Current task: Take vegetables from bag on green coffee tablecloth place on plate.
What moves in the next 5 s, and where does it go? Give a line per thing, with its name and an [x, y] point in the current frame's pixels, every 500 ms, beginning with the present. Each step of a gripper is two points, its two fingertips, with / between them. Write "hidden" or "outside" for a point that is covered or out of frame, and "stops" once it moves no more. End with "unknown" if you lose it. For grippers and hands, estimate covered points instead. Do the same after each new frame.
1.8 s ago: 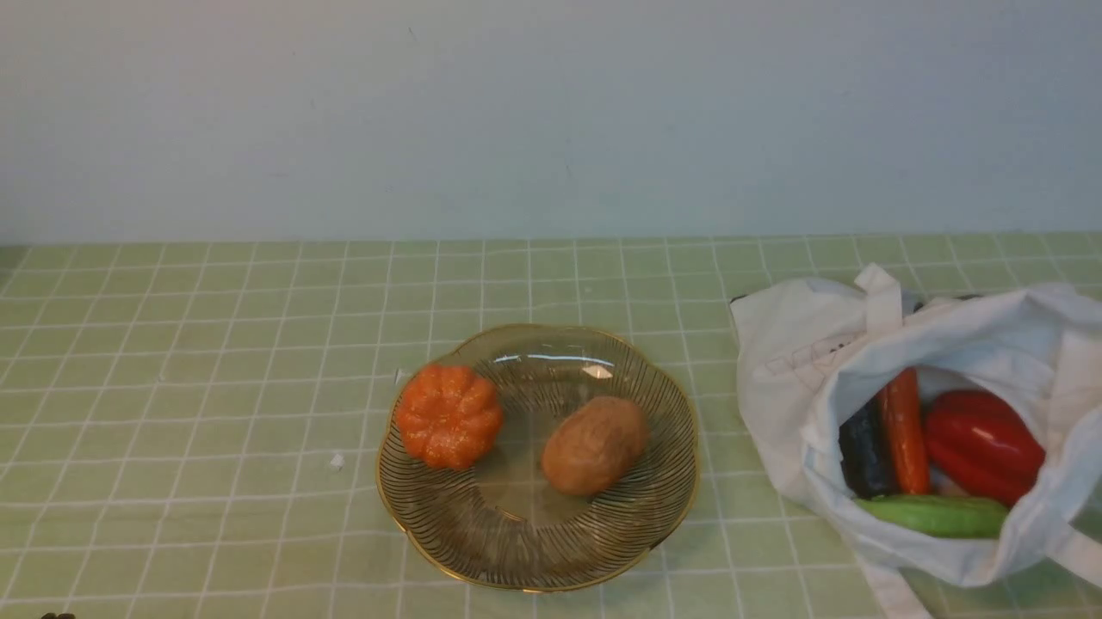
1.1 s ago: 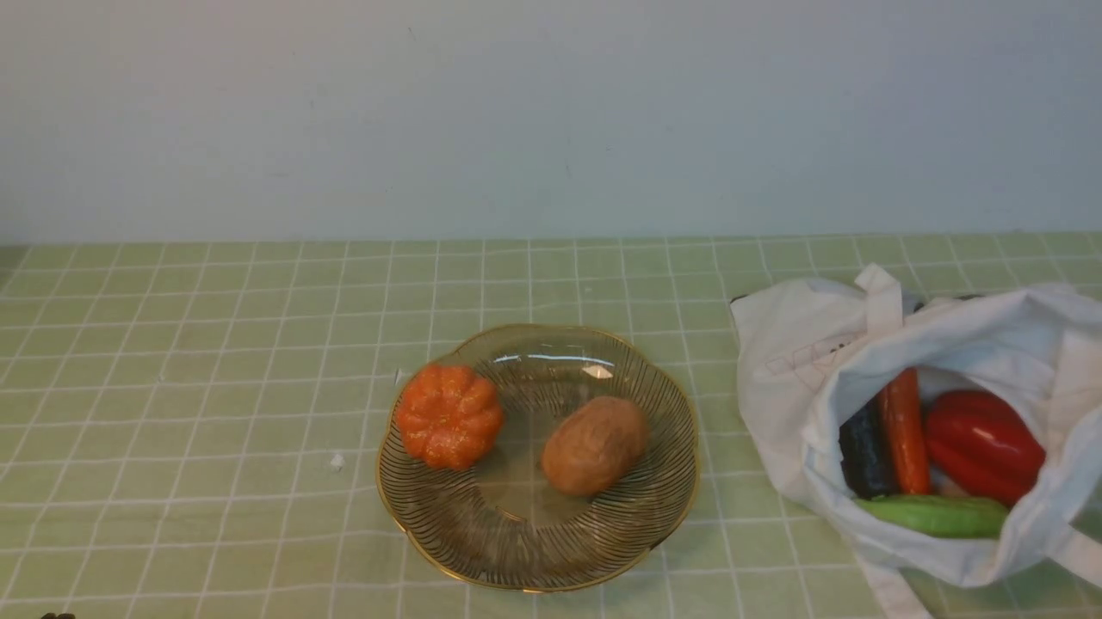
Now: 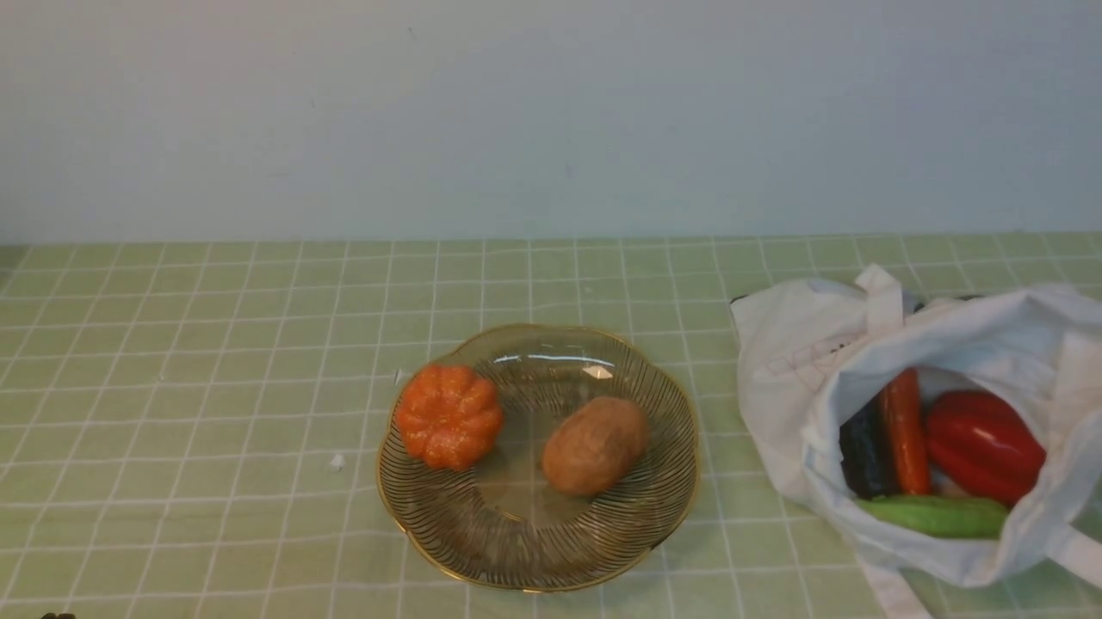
green cucumber: [933, 519] [933, 519] [933, 519] [937, 521] [942, 524] [939, 504] [942, 528] [985, 455] [823, 360] [614, 447] [557, 514]
robot's right gripper: outside [1008, 432]/[1008, 431] [927, 507]/[929, 505] [909, 515]/[954, 470] [914, 549]/[961, 496] [890, 478]/[945, 435] [907, 550]/[946, 500] [924, 476]/[963, 437] [806, 294]/[849, 266] [533, 451]/[560, 406] [500, 511]/[530, 464]

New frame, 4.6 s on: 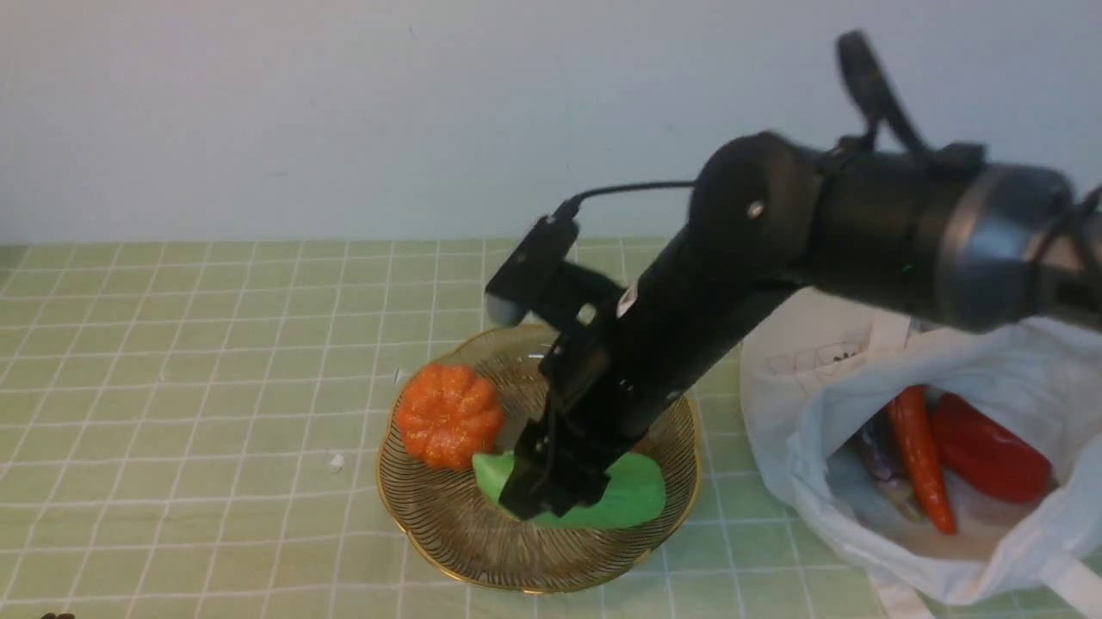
green cucumber: [573, 488] [553, 521] [542, 528] stops
robot's right gripper: [517, 494]/[542, 447] [493, 509]/[532, 454] [493, 349]/[528, 318] outside outside outside outside outside outside stops

